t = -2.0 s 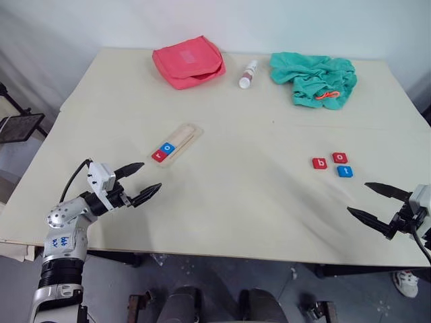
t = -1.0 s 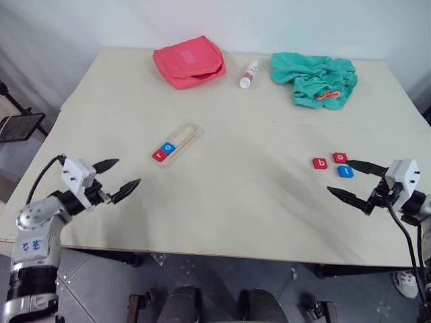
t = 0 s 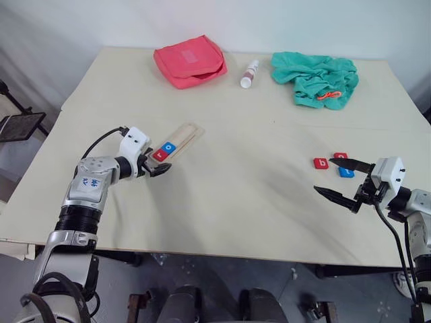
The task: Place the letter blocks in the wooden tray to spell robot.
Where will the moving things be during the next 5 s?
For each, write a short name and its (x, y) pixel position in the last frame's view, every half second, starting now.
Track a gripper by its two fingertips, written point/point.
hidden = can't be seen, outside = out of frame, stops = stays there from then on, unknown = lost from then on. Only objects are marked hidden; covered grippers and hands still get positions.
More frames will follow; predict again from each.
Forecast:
wooden tray: (176, 145) (208, 160) (240, 176) (262, 192) (268, 200) (268, 202) (267, 202) (267, 202) (266, 202) stops
red letter r block: (160, 155) (188, 166) (216, 176) (236, 188) (242, 196) (242, 198) (241, 199) (241, 199) (240, 199) stops
blue letter o block: (168, 148) (199, 161) (229, 174) (251, 188) (257, 196) (257, 198) (256, 199) (256, 199) (255, 199) (254, 198) (252, 198)
left gripper: (153, 149)/(172, 164) (183, 158)/(195, 177) (213, 166)/(218, 190) (235, 178)/(236, 203) (239, 186)/(241, 210) (242, 171)/(246, 199) (233, 146)/(240, 179) (210, 158)/(215, 191) (204, 178)/(205, 210) (204, 175)/(206, 208) (206, 177)/(208, 211)
right gripper: (329, 159)/(314, 186) (333, 165)/(318, 193) (337, 172)/(322, 199) (345, 181)/(330, 208) (352, 190)/(338, 219) (357, 189)/(343, 218) (365, 186)/(343, 208) (370, 181)/(340, 192) (369, 179)/(336, 183) (359, 175)/(328, 178) (342, 162)/(312, 165)

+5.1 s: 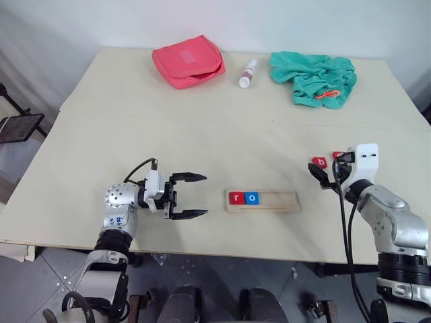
red letter b block: (320, 162) (321, 164) (322, 166) (325, 192) (326, 206) (326, 207) (323, 205) (314, 198) (298, 188) (271, 192) (268, 198)
left gripper: (207, 178)/(208, 211) (205, 182)/(206, 215) (204, 185)/(205, 218) (203, 186)/(204, 220) stops
right gripper: (339, 159)/(308, 163) (332, 160)/(308, 163) (329, 163)/(311, 163) (330, 188)/(314, 188) (334, 196)/(310, 203) (332, 194)/(316, 215) (326, 195)/(322, 220) (317, 190)/(315, 209) (301, 180)/(300, 196) (273, 184)/(273, 199) (267, 188)/(269, 213)

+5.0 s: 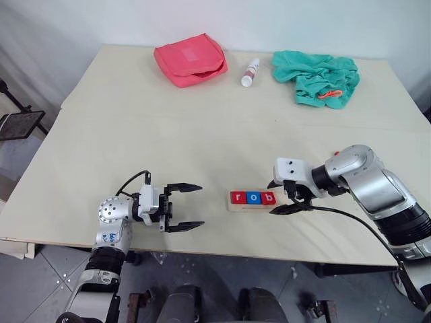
right gripper: (267, 188)/(269, 213) (268, 195)/(268, 211) (269, 204)/(268, 208) (271, 202)/(270, 205) (320, 192)/(307, 200) (378, 187)/(349, 195) (384, 183)/(355, 186) (371, 171)/(346, 173) (357, 158)/(337, 159) (350, 155)/(334, 156) (350, 153)/(336, 153)

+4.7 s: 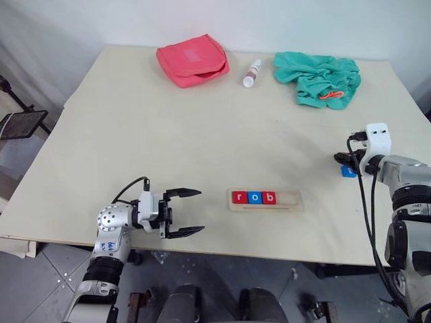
red letter o block: (344, 158) (345, 153) (337, 190) (333, 205) (333, 205) (332, 205) (309, 197) (289, 193) (284, 196) stops
right gripper: (349, 155)/(335, 156) (350, 151)/(336, 151) (343, 187)/(329, 186) (345, 195)/(323, 203) (342, 190)/(325, 211) (334, 195)/(329, 214) (311, 190)/(308, 205) (290, 186)/(289, 201) (281, 185)/(284, 210) (282, 181)/(283, 198) (285, 184)/(285, 189)

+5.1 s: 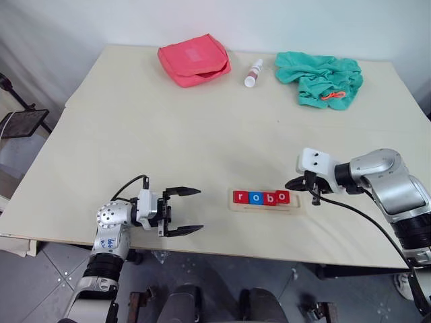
blue letter t block: hidden hidden hidden (353, 174) (353, 174) (351, 173) (350, 172) (351, 172) (350, 179) (341, 199) (335, 211)
left gripper: (201, 191)/(204, 226) (198, 188)/(201, 223) (197, 185)/(199, 219) (196, 183)/(198, 216) (196, 180)/(198, 213) (196, 182)/(198, 215) (195, 185)/(196, 220) (195, 187)/(196, 221) (196, 185)/(197, 219) (198, 182)/(200, 216) (200, 181)/(201, 215)
right gripper: (286, 184)/(285, 187) (282, 190)/(281, 192) (300, 192)/(293, 197) (346, 191)/(326, 204) (372, 183)/(344, 192) (367, 171)/(341, 175) (357, 167)/(338, 168) (353, 167)/(338, 168) (352, 174)/(337, 175) (343, 194)/(328, 193) (340, 203)/(324, 205)

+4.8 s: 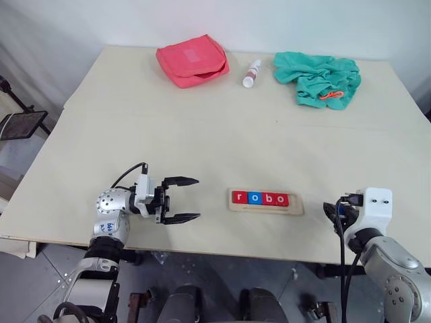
blue letter t block: (336, 211) (333, 210) (330, 210) (328, 209) (326, 202) (325, 194) (312, 191) (301, 197) (294, 200) stops
left gripper: (199, 181)/(201, 215) (200, 182)/(202, 215) (201, 182)/(203, 216) (201, 183)/(203, 216) (202, 185)/(203, 219) (202, 187)/(203, 221) stops
right gripper: (339, 205)/(323, 203) (341, 201)/(325, 209) (344, 197)/(326, 214) (341, 191)/(329, 215) (333, 189)/(326, 208) (325, 187)/(323, 202) (311, 182)/(311, 201) (299, 186)/(301, 208) (292, 187)/(295, 214) (295, 191)/(297, 208) (299, 196)/(299, 203)

